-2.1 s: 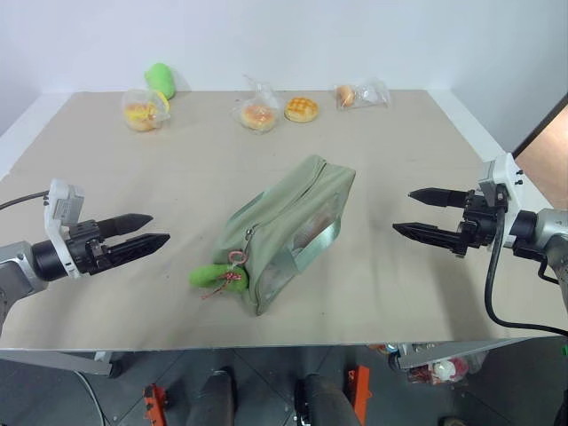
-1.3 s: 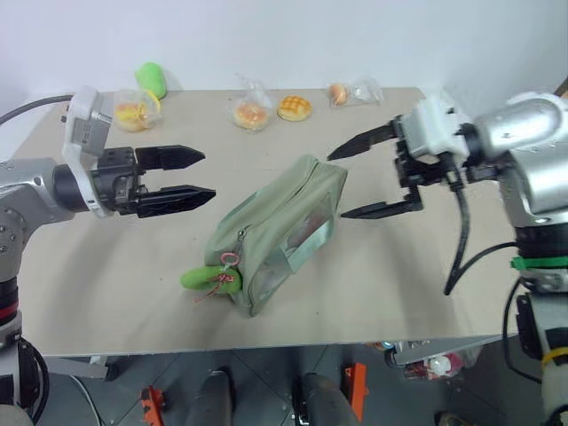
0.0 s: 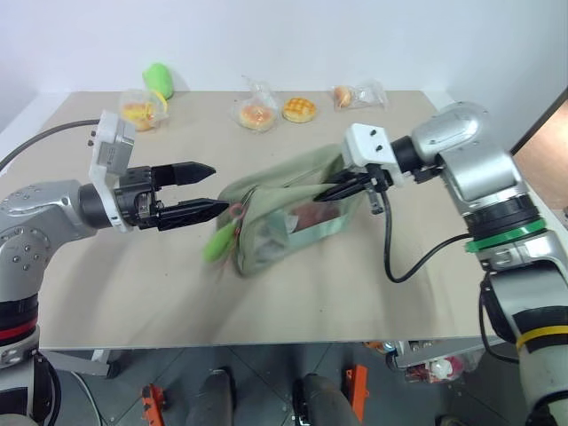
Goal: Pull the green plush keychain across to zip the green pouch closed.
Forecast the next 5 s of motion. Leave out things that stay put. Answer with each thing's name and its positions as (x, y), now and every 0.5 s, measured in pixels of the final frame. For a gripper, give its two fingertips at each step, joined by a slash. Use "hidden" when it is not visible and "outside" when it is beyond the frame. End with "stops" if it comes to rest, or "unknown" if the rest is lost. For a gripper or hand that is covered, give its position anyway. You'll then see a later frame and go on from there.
green zippered pouch: (289, 209) (297, 199) (282, 195) (273, 191) (270, 198) (268, 201) (266, 201) (266, 200) stops
green plush keychain: (221, 241) (226, 217) (197, 201) (181, 190) (185, 204) (182, 216) (179, 216) stops
left gripper: (217, 170)/(230, 205) (210, 166)/(227, 199) (200, 169)/(217, 203) (195, 173)/(213, 208) (192, 170)/(210, 206) (178, 172)/(197, 204) (167, 181)/(185, 207) (171, 179)/(189, 207) (190, 164)/(207, 199) (173, 190)/(191, 216) (162, 212)/(179, 228)
right gripper: (317, 190)/(312, 201) (319, 178)/(313, 191) (303, 173)/(296, 187) (293, 169)/(285, 184) (289, 163)/(284, 180) (323, 122)/(322, 146) (350, 165)/(347, 185) (340, 180)/(337, 195) (337, 186)/(334, 192) stops

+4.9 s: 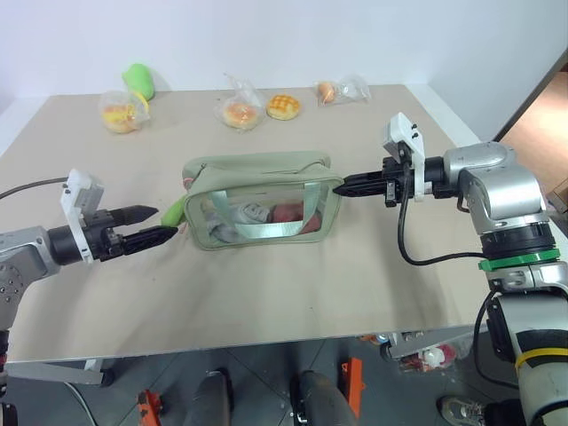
green plush keychain: (175, 214) (175, 214) (177, 153) (250, 127) (264, 154) (254, 155) (259, 164) (263, 172) stops
left gripper: (159, 210)/(178, 230) (175, 219)/(179, 223) (178, 155)/(181, 159) (250, 124)/(254, 130) (256, 138)/(263, 157) (228, 139)/(238, 168) (203, 165)/(215, 191) (186, 190)/(198, 210) (190, 194)/(198, 209) (193, 199)/(198, 207) (197, 202)/(199, 206)
right gripper: (335, 185)/(332, 191) (335, 185)/(331, 191) (335, 185)/(331, 191) (335, 185)/(331, 190) (335, 186)/(331, 191) (332, 185)/(329, 190) (332, 184)/(328, 190) (331, 184)/(328, 189) (317, 170)/(315, 185) (303, 156)/(303, 181) (283, 155)/(286, 190)

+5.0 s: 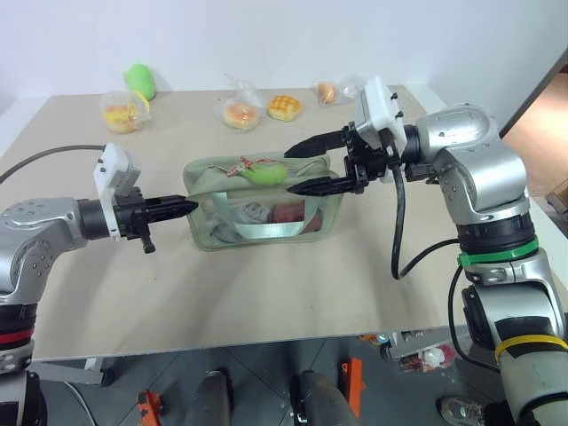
green plush keychain: (264, 174) (265, 175) (266, 175) (264, 173) (296, 167) (337, 160) (377, 153) (380, 176) hidden (343, 231) (343, 231)
left gripper: (197, 202)/(199, 206) (198, 202)/(200, 206) (199, 201)/(201, 205) (198, 202)/(200, 206) (199, 202)/(201, 205) (200, 202)/(202, 205) (201, 201)/(203, 204) (201, 203)/(203, 205) (202, 204)/(204, 207) (197, 202)/(202, 208) (182, 195)/(196, 210)
right gripper: (283, 155)/(286, 190) (275, 165)/(280, 199) (266, 160)/(271, 193) (272, 167)/(268, 179) (304, 164)/(301, 175) (343, 161)/(342, 170) (383, 157)/(383, 164) (368, 197)/(369, 204) (341, 223)/(343, 234) (348, 212)/(349, 230) (364, 187)/(360, 209)

